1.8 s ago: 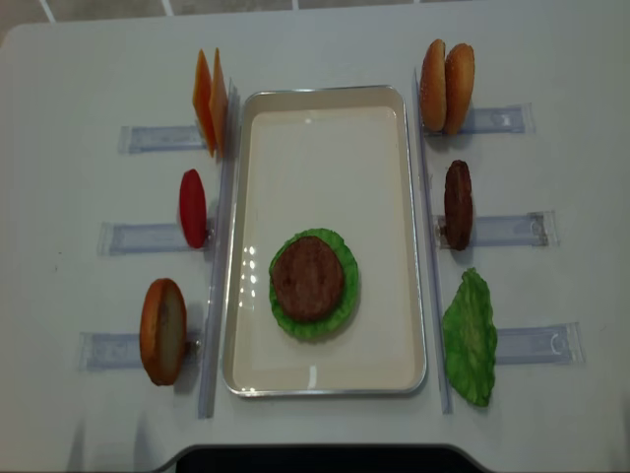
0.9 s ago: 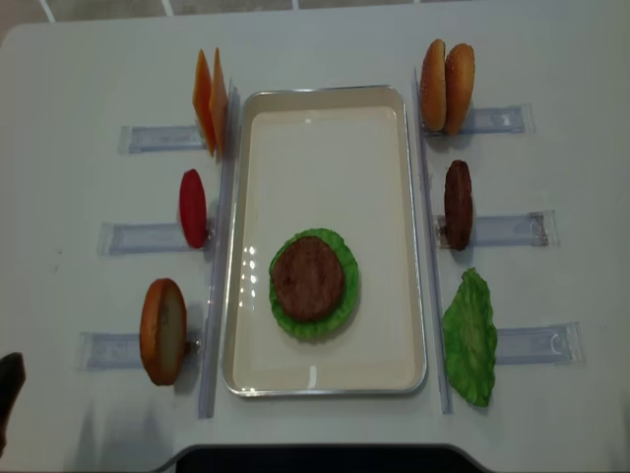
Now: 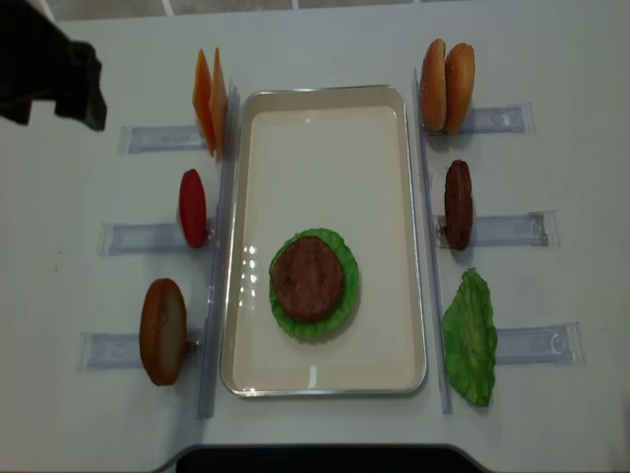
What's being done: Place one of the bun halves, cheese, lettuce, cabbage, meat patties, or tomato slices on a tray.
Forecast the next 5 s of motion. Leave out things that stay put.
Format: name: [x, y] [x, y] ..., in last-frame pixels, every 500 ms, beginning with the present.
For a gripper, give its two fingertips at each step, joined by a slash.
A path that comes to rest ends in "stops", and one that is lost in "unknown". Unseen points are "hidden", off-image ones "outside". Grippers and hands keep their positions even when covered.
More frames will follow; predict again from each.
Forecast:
orange cheese slice: [219, 102] [219, 102] [219, 102] [219, 102] [219, 102] [219, 102] [219, 102] [219, 102] [220, 102] [223, 100] [264, 96]
black robot gripper: [23, 124]/[100, 129] [90, 53]/[155, 56] [123, 48]/[182, 47] [152, 48]/[207, 41] [198, 56]/[253, 53] [205, 67]/[260, 67] [203, 79]/[257, 81] [208, 86]/[248, 88] [215, 92]/[236, 93] [223, 95]/[231, 95] [263, 90]/[270, 88]

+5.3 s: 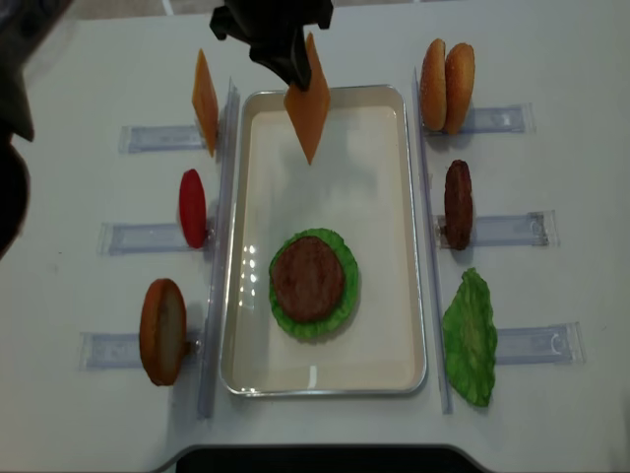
orange cheese slice: [307, 99] [336, 160] [333, 237] [327, 254] [319, 262] [310, 272] [300, 279] [294, 277] [292, 287] stops
black robot gripper: [304, 90]/[309, 84] [329, 157]/[330, 149] [325, 234]/[323, 228] [318, 251]/[315, 247] [309, 259]/[306, 255] [300, 268]/[297, 264] [289, 274]/[286, 270] [281, 269]/[277, 268] [291, 259]/[258, 268] [235, 218]/[204, 222] [183, 201]/[154, 204]

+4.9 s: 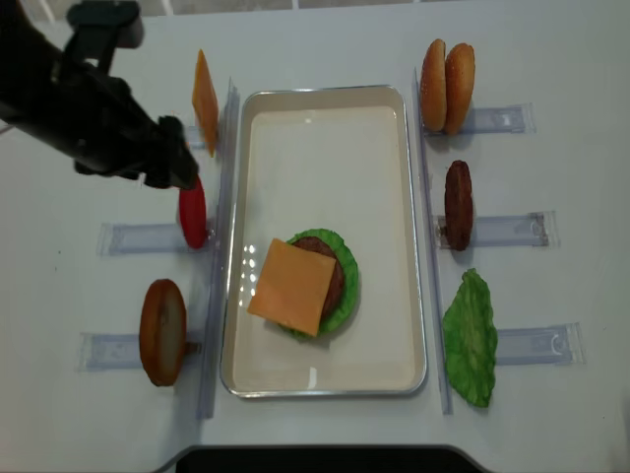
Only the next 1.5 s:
black robot gripper: [193, 186]/[163, 187] [152, 250]/[126, 259] [110, 313]/[88, 330] [69, 377]/[51, 401]

